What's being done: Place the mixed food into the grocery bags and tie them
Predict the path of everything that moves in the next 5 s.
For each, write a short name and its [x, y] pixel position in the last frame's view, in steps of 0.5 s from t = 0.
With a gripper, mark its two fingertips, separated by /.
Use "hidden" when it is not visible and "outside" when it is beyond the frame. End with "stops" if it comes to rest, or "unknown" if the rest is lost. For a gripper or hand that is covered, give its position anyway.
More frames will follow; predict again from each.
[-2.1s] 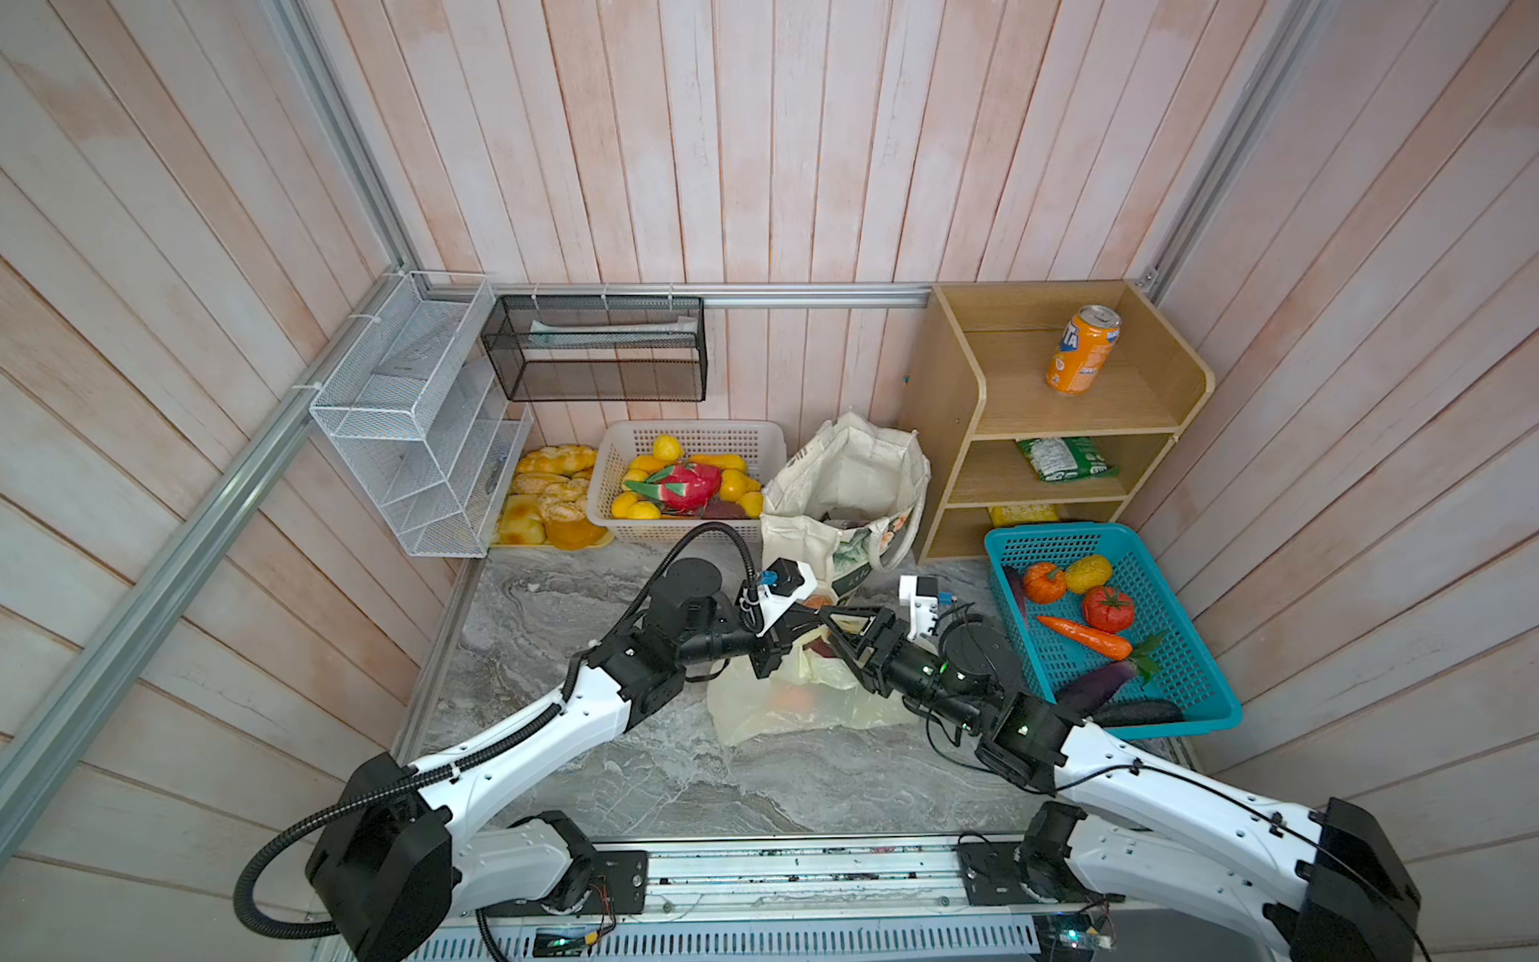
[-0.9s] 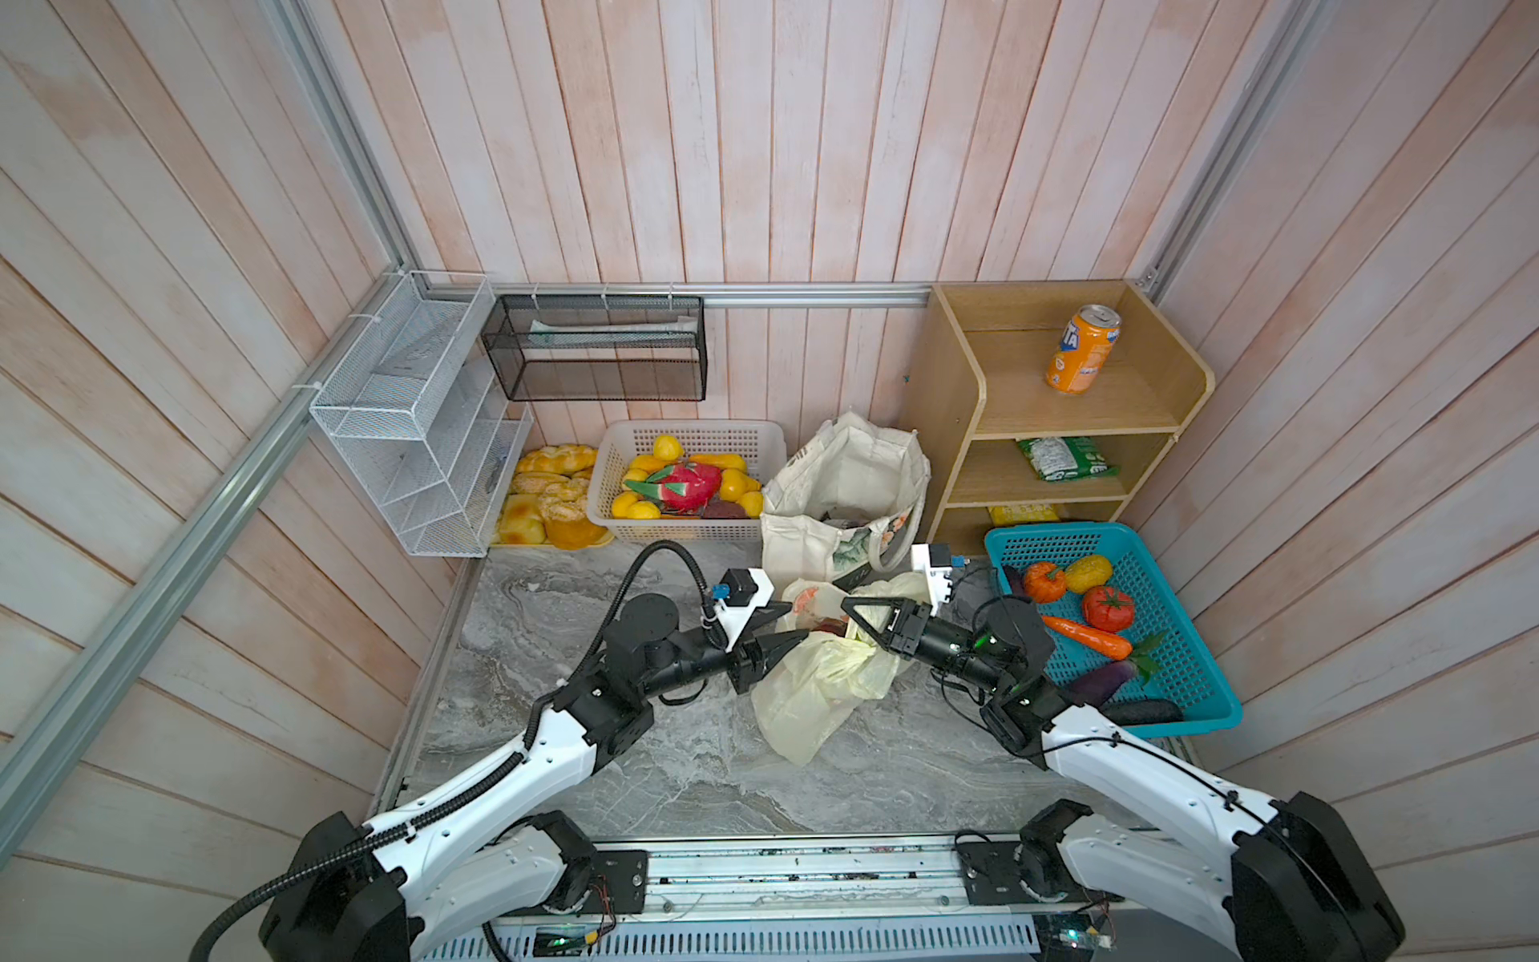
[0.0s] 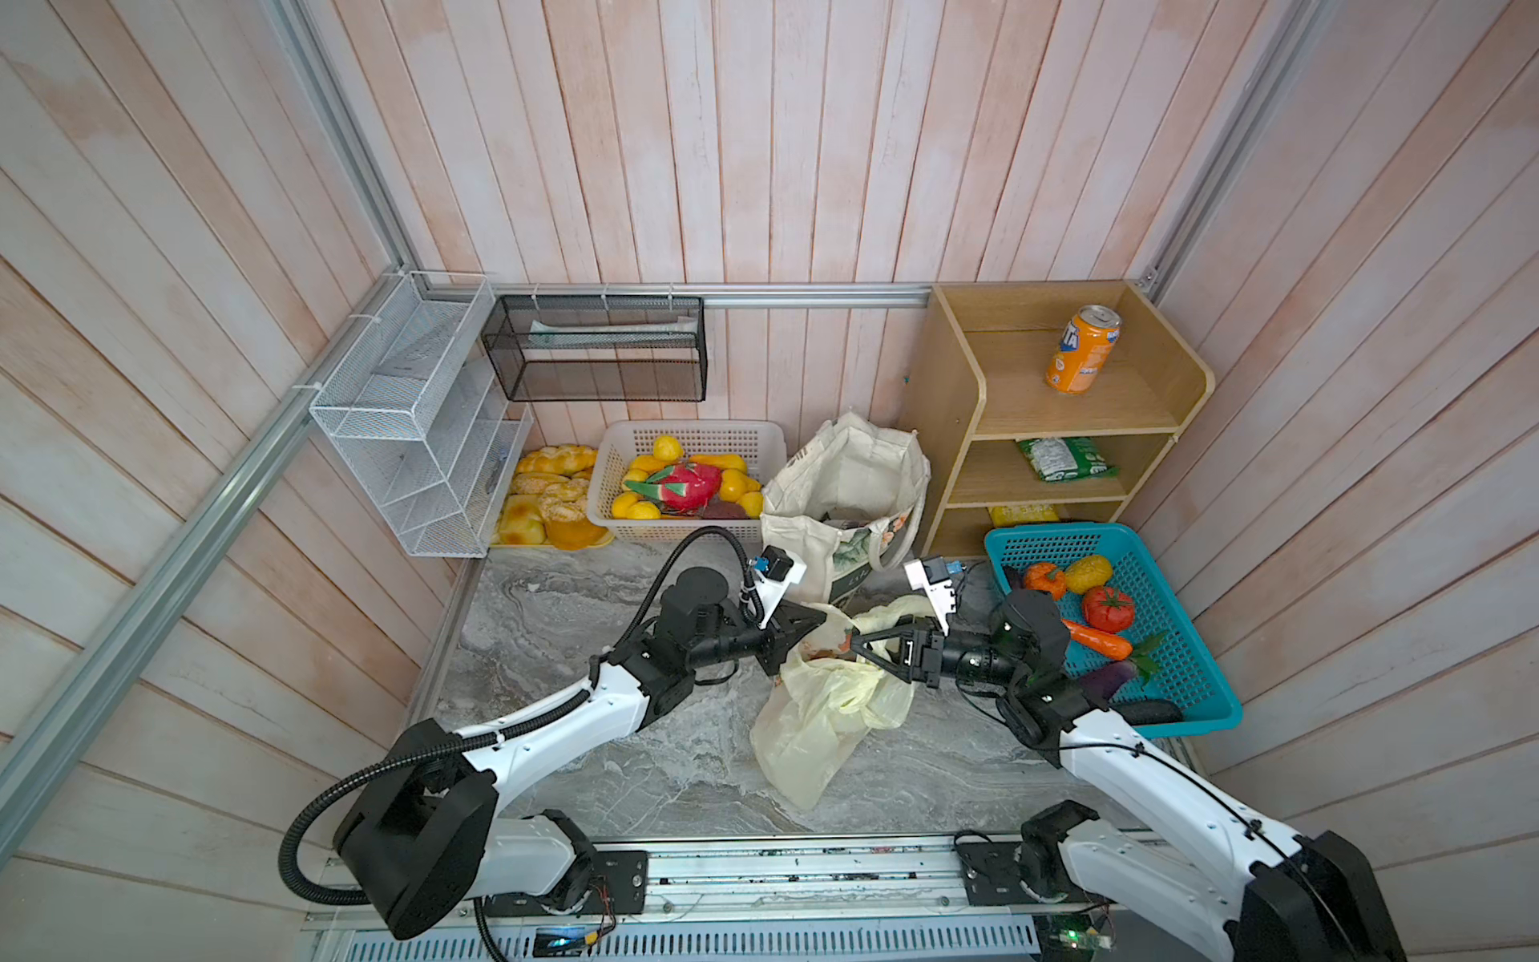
left gripper: [825, 613]/[825, 618] [830, 616]/[830, 620] [849, 636]/[857, 655] [862, 643]/[875, 669] [869, 644]/[884, 670] [876, 647]/[885, 665] [881, 649]/[881, 657] [879, 649]/[879, 657] [875, 647]/[876, 656] [847, 633]/[857, 654] [835, 627]/[851, 657]

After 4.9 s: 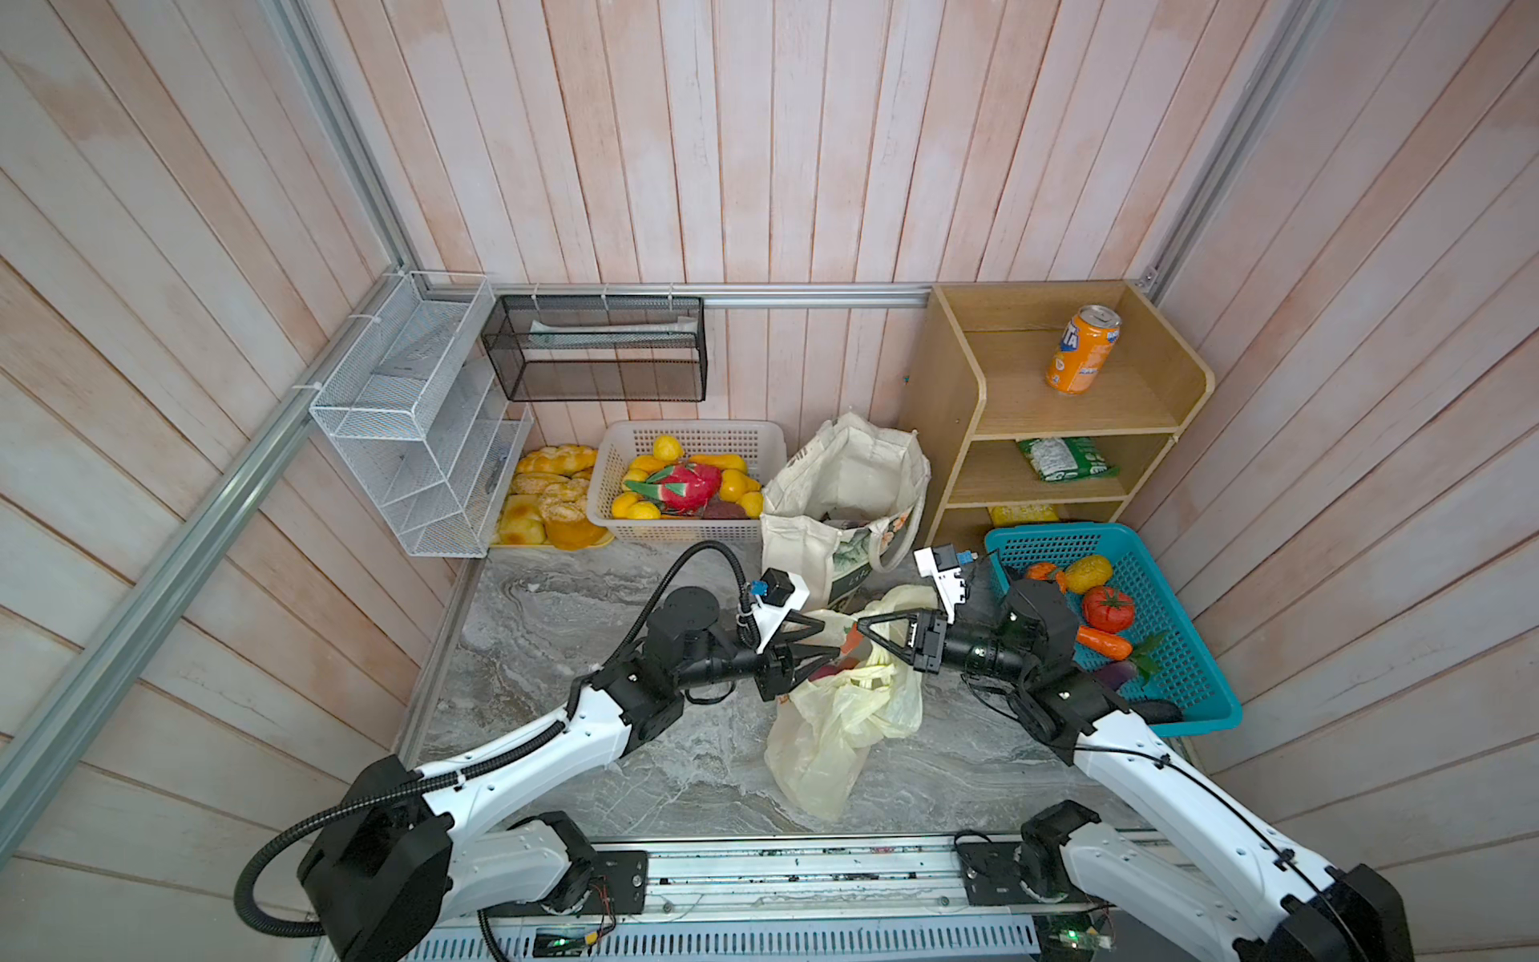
left gripper: [825, 623]/[842, 652] [864, 640]/[880, 674] [884, 652]/[896, 676] [896, 658]/[896, 665] [894, 656]/[894, 663] [892, 654]/[892, 661] [861, 645]/[880, 678] [841, 635]/[854, 666] [841, 639]/[853, 665] [850, 636]/[859, 656] [850, 636]/[850, 641]

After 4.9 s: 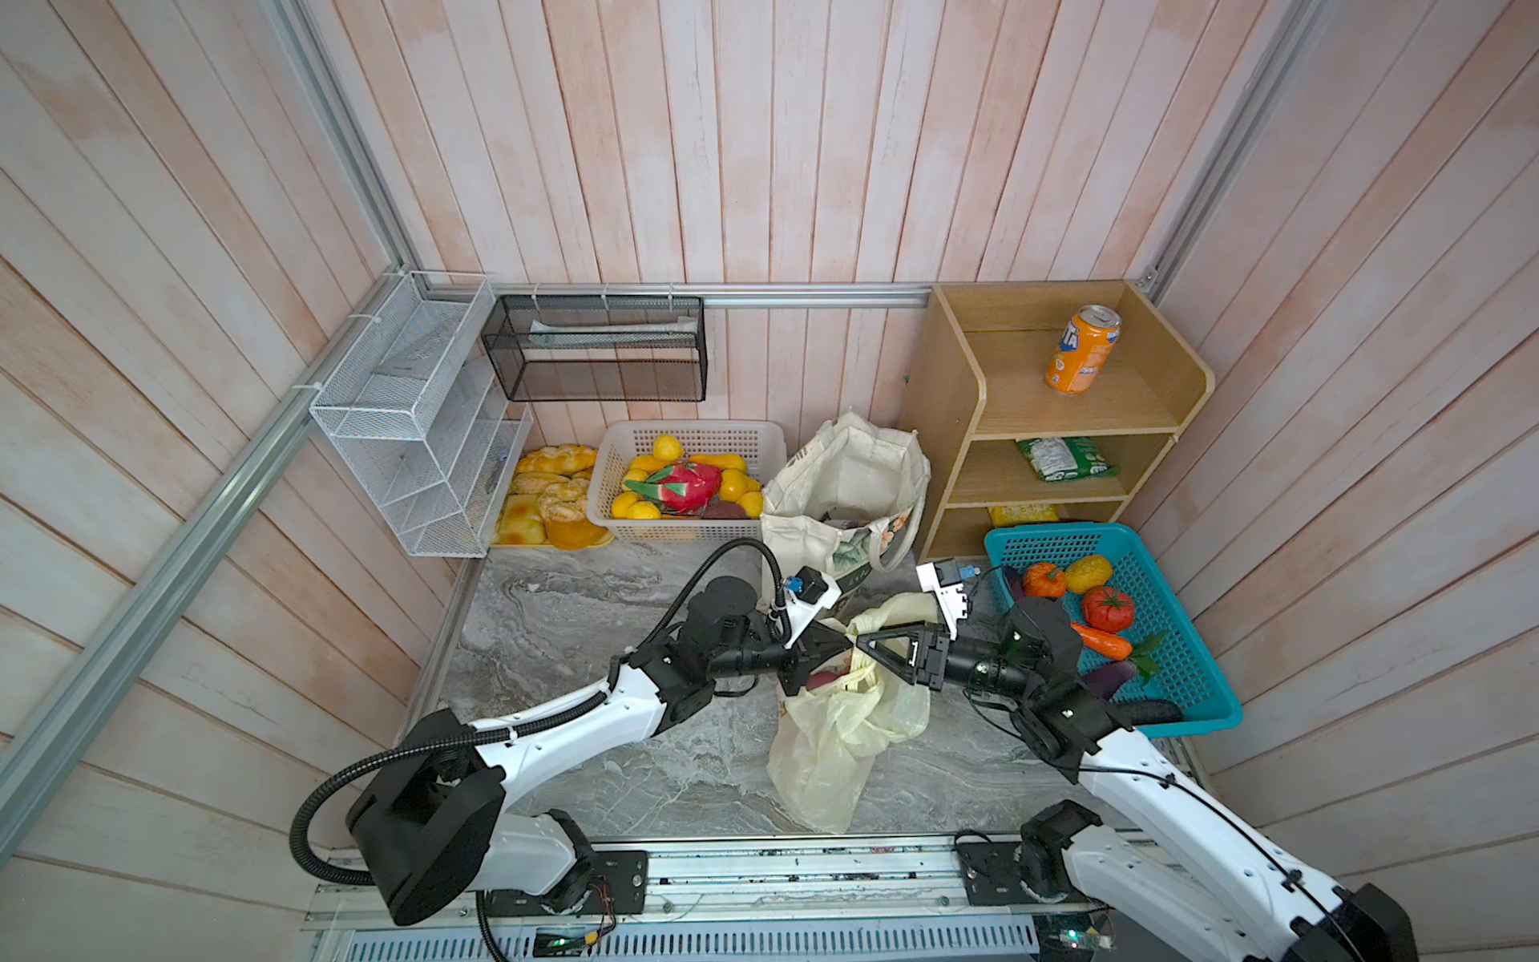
yellow plastic bag: [846, 709] [843, 709] [842, 709] [839, 707] [854, 697] [887, 672] [900, 666] stops
left gripper: [854, 640]/[854, 645] [846, 633]/[846, 638] [846, 635]/[846, 640] [844, 635]/[844, 640] [838, 628]/[838, 632] [809, 610]/[809, 615] [761, 600]/[761, 605] [731, 600]/[736, 608] [759, 620]/[775, 632] [821, 620]/[841, 637] [852, 615]/[864, 627]
right gripper: [856, 635]/[856, 642] [879, 651]/[874, 660] [868, 697]/[863, 707] [868, 676]/[858, 697] [890, 652]/[883, 670] [931, 613]/[931, 620] [964, 603]/[964, 610] [984, 612]/[983, 619] [975, 636]/[975, 641] stops

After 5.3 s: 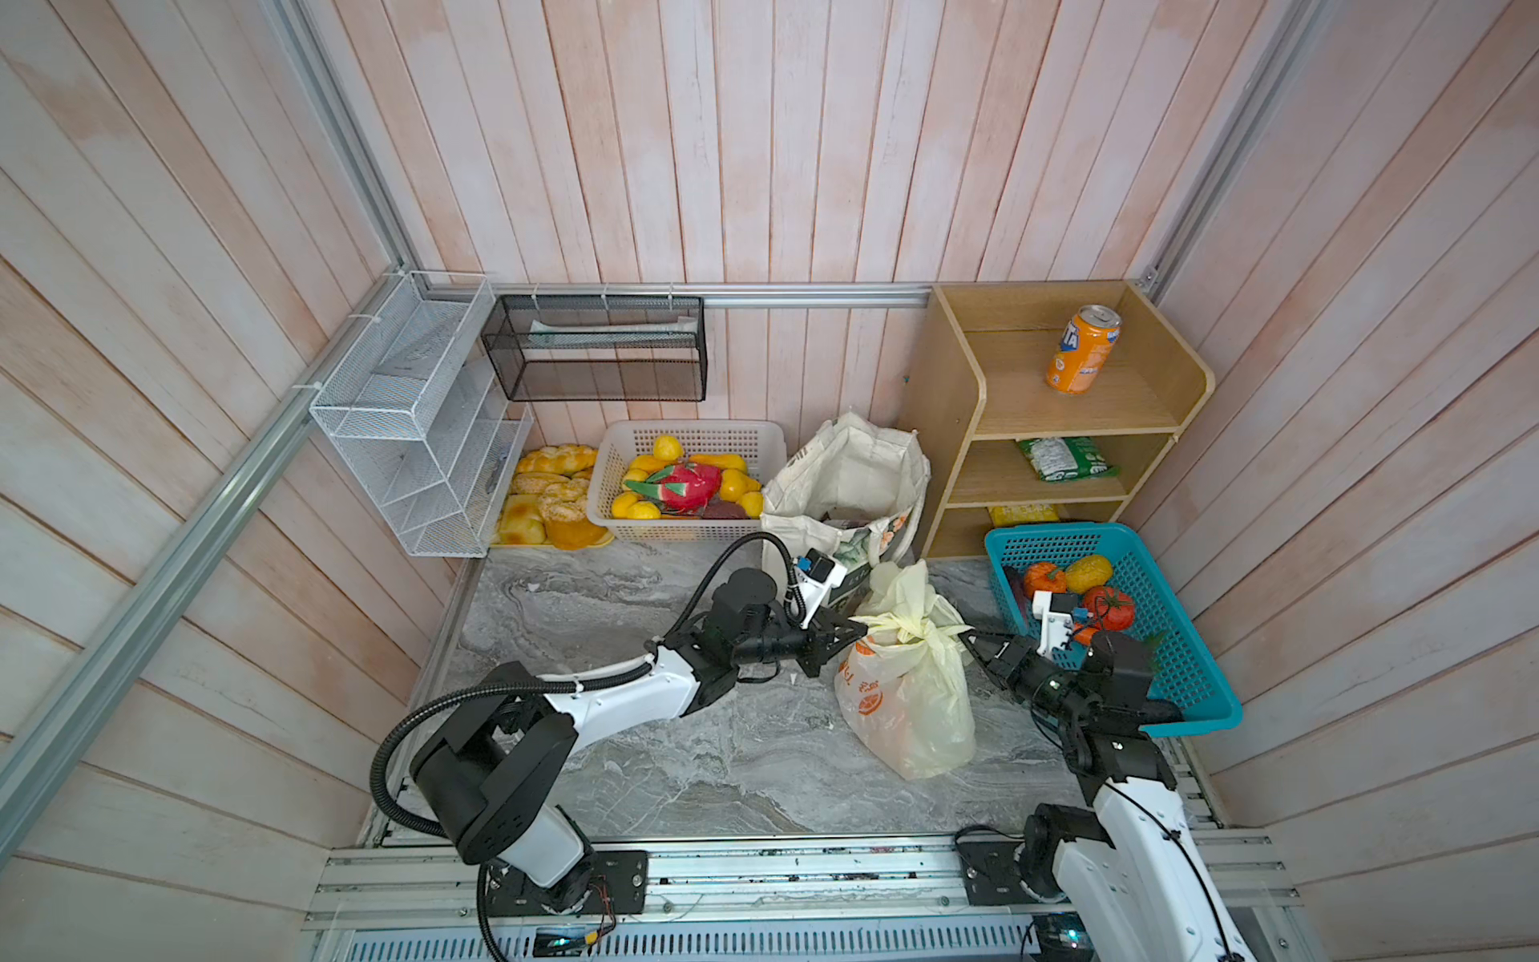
yellow plastic bag: [904, 676] [902, 677] [899, 679] [897, 681] [888, 683] [899, 681] [895, 681] [896, 686] [899, 572] [887, 454] [872, 430]
left gripper: [868, 625]/[868, 630] [848, 628]/[848, 633] [828, 630]/[828, 635] [808, 633]/[808, 637] [832, 639]/[832, 644] [830, 635]/[830, 640] [830, 635]/[830, 640] [814, 612]/[833, 634] [758, 521]/[788, 538] [760, 486]/[780, 495] [778, 489]/[791, 496]
right gripper: [962, 630]/[962, 637] [957, 622]/[956, 630] [952, 614]/[951, 623] [947, 606]/[945, 616] [882, 620]/[885, 638] [885, 615]/[909, 663] [863, 646]/[885, 686] [878, 661]/[894, 688] [904, 550]/[909, 563] [895, 422]/[897, 434] [875, 402]/[878, 414]

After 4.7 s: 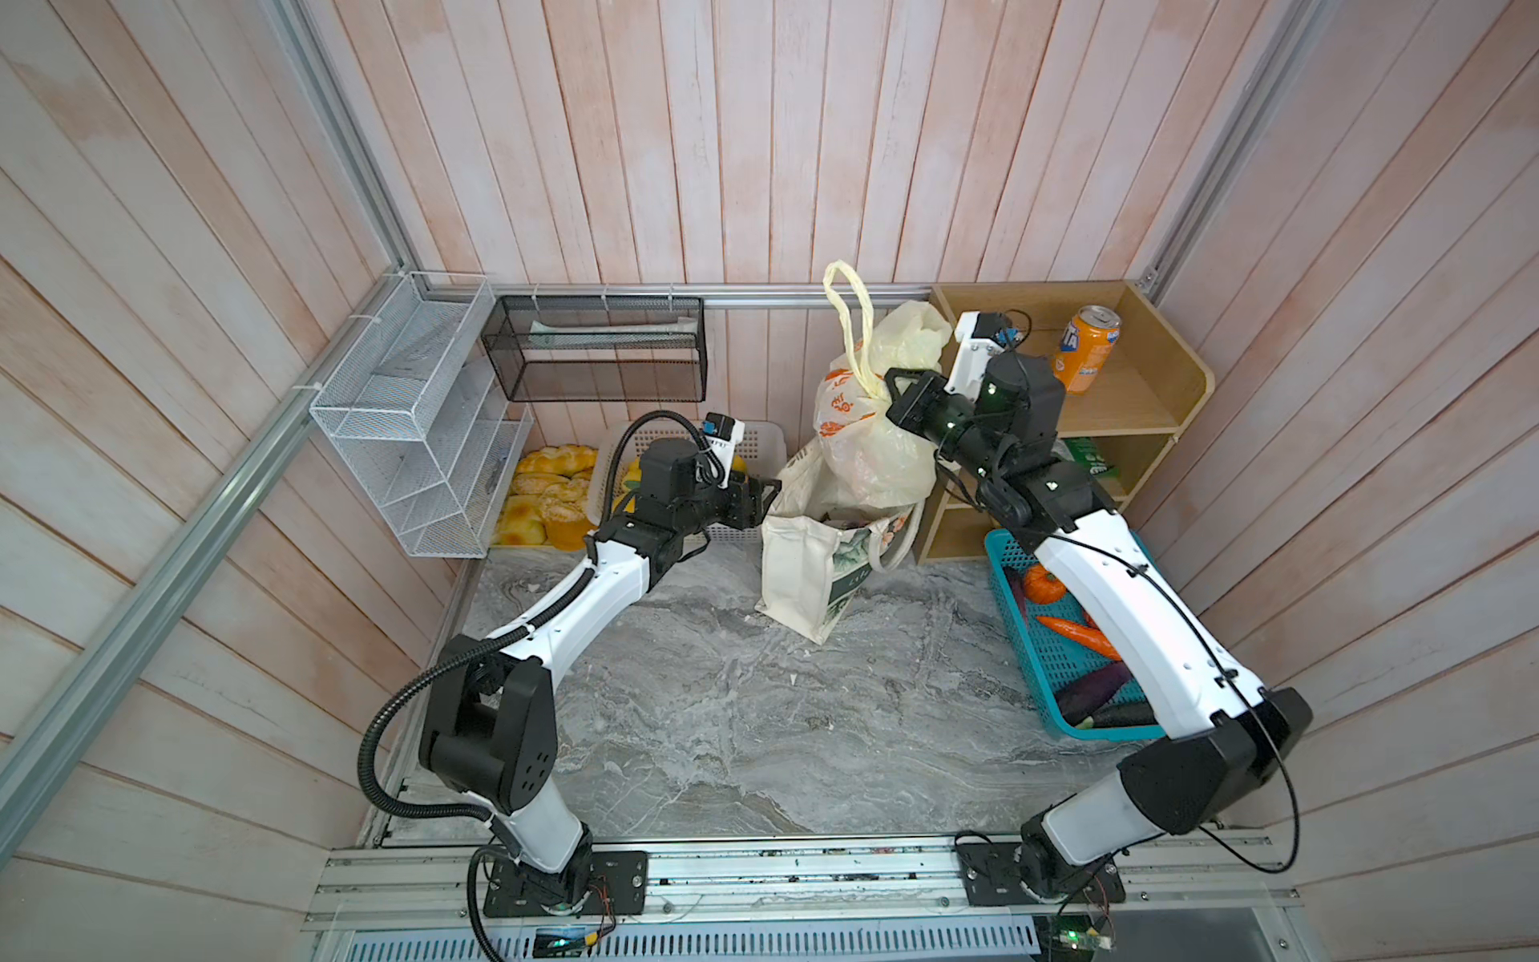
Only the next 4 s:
yellow plastic bag: [880, 409] [871, 450] [855, 485] [841, 506] [836, 522] [836, 536] stops
cream canvas tote bag: [839, 524] [838, 530] [835, 557] [834, 572] stops
left gripper: [767, 479]/[782, 486] [780, 494]/[791, 502] [787, 533]/[798, 541] [793, 557]/[799, 569] [795, 559]/[792, 578] [763, 542]/[744, 565] [679, 558]/[641, 572] [633, 578]/[587, 584] [626, 579]/[580, 582]
right gripper: [887, 373]/[890, 385] [875, 437]/[878, 449] [846, 481]/[849, 496] [816, 505]/[825, 523] [798, 532]/[816, 553] [842, 526]/[868, 568] [953, 545]/[952, 596] [1002, 566]/[982, 614] [997, 567]/[980, 615]

